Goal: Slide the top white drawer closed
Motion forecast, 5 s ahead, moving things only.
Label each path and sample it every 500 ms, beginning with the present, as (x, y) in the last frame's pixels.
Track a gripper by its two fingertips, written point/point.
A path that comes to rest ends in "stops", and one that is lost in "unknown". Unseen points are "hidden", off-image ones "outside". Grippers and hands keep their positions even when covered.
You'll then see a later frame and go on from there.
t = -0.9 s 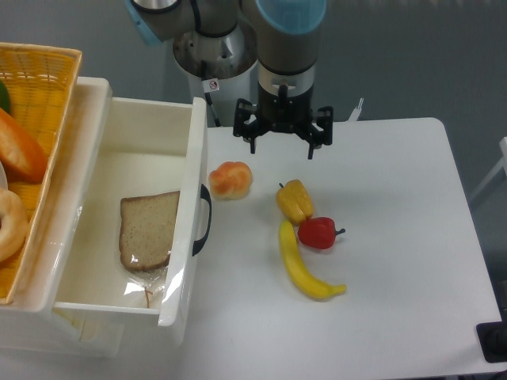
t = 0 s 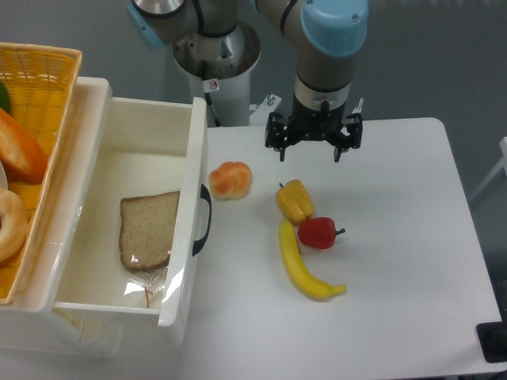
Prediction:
white drawer with black handle: (135, 211) (135, 211) (135, 211) (135, 211) (135, 211) (135, 211) (135, 211) (134, 211) (131, 211) (128, 211) (123, 210)
wrapped bread slice: (148, 232) (148, 232) (148, 232) (148, 232) (148, 232) (148, 232) (148, 232) (147, 232) (140, 232) (134, 232) (131, 232)
gripper: (331, 157)/(281, 156) (349, 162)/(301, 164) (339, 188)/(293, 188) (320, 208)/(275, 209) (303, 219)/(259, 219) (289, 226)/(246, 224) (276, 230)/(232, 227) (268, 233)/(224, 229) (263, 234)/(220, 229) (257, 234)/(213, 228) (244, 235)/(199, 228)

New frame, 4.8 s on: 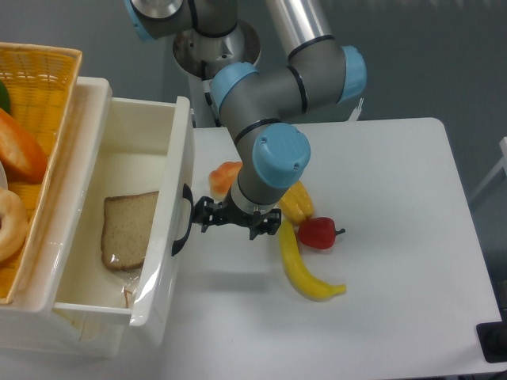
white drawer with black handle: (126, 211) (118, 210) (111, 208) (103, 207) (98, 206) (97, 206) stops
gripper: (249, 235)/(205, 228) (233, 237)/(189, 228) (216, 237)/(172, 227) (205, 236)/(160, 225) (196, 235)/(151, 224) (196, 235)/(150, 224) (195, 234)/(149, 222) (193, 234)/(148, 222) (192, 232)/(147, 220) (212, 234)/(166, 223) (270, 231)/(223, 226)

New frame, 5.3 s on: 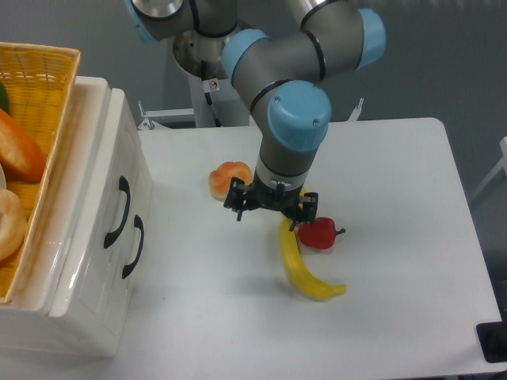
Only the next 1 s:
gripper: (291, 226)/(244, 216) (336, 200)/(287, 185) (374, 159)/(326, 142)

